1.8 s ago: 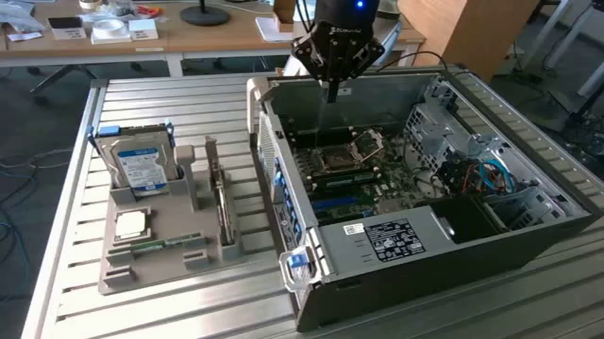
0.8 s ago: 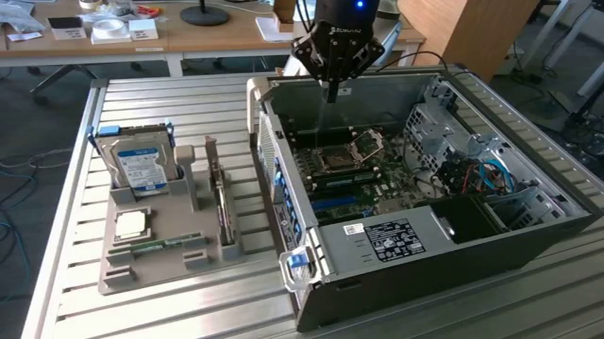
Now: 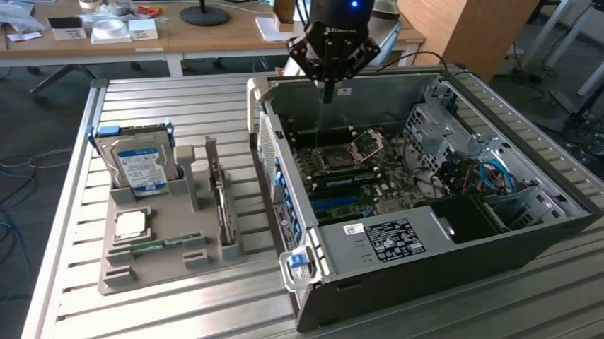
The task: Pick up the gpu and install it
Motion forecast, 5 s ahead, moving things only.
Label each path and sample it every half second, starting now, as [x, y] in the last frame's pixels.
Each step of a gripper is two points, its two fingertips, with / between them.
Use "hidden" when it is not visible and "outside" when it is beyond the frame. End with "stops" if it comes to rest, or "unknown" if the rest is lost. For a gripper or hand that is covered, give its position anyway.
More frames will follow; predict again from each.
gripper: [324, 99]/[323, 99] [316, 100]/[315, 100] [308, 100]/[308, 100] [302, 101]/[301, 101] [296, 102]/[295, 102] [291, 102]/[290, 102] [287, 103]/[287, 103] [283, 103]/[282, 103] [276, 104]/[276, 104] [267, 105]/[267, 105] [259, 107]/[258, 107]

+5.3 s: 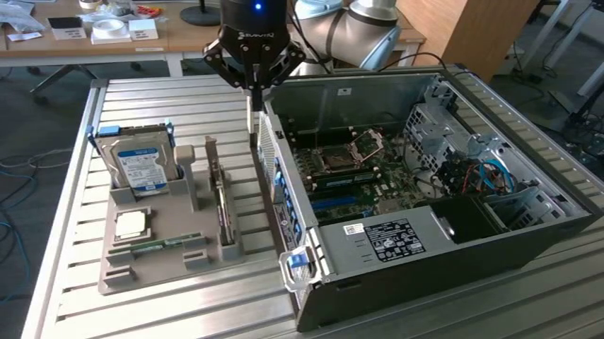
gripper: [255, 108]/[255, 108] [246, 109]/[246, 109] [236, 111]/[235, 111] [227, 112]/[226, 112] [221, 113]/[220, 113] [216, 114]/[215, 114] [215, 114]/[215, 114] [214, 114]/[214, 114] [214, 114]/[214, 114] [214, 116]/[214, 116] [215, 119]/[214, 119]

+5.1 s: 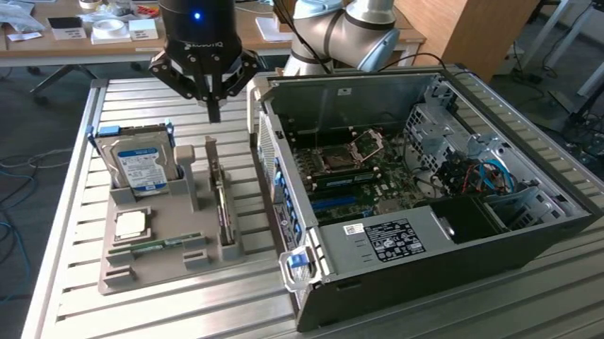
gripper: [215, 120]/[214, 120] [215, 123]/[215, 123] [216, 127]/[216, 127] [216, 128]/[216, 128] [216, 129]/[216, 129] [217, 131]/[217, 131] [217, 134]/[217, 134] [215, 136]/[214, 136] [212, 138]/[211, 138] stops

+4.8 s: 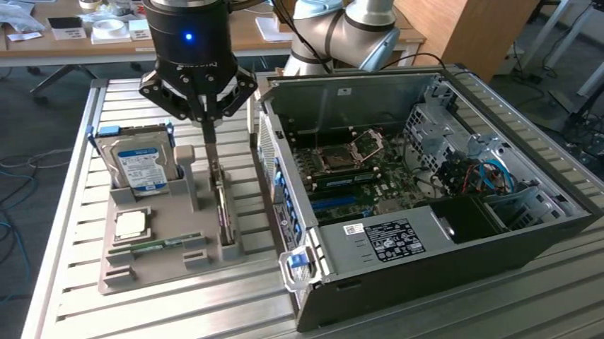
gripper: [210, 140]/[210, 140] [208, 141]/[208, 141] [208, 142]/[208, 142] [207, 142]/[207, 142] [207, 142]/[207, 142] [207, 142]/[207, 142] [209, 142]/[205, 142] [217, 141]/[197, 143] [218, 144]/[197, 145] [218, 148]/[198, 150] [219, 153]/[199, 155]

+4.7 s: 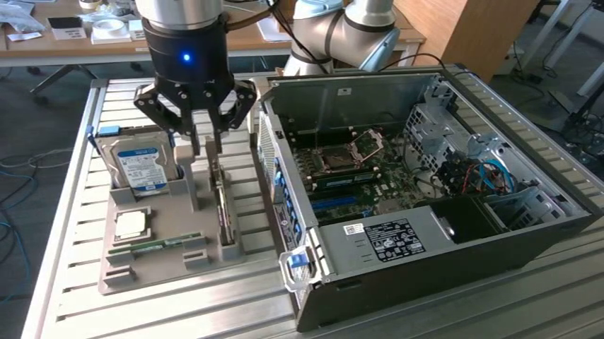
gripper: [218, 150]/[199, 152] [219, 155]/[199, 157] [219, 159]/[200, 161] [220, 164]/[201, 166] [220, 166]/[202, 168] [220, 167]/[202, 169] [223, 167]/[199, 169] [223, 171]/[200, 173] [224, 175]/[201, 177] [224, 179]/[202, 181] [225, 182]/[202, 184]

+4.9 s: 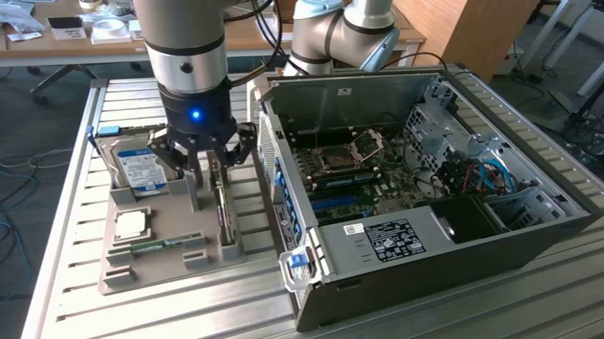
gripper: [225, 181]/[202, 183] [225, 183]/[202, 186] [226, 183]/[204, 186] [229, 185]/[207, 187] [230, 187]/[208, 189] [230, 189]/[208, 192] [230, 192]/[208, 194] [230, 194]/[209, 197] [231, 197]/[209, 199] stops

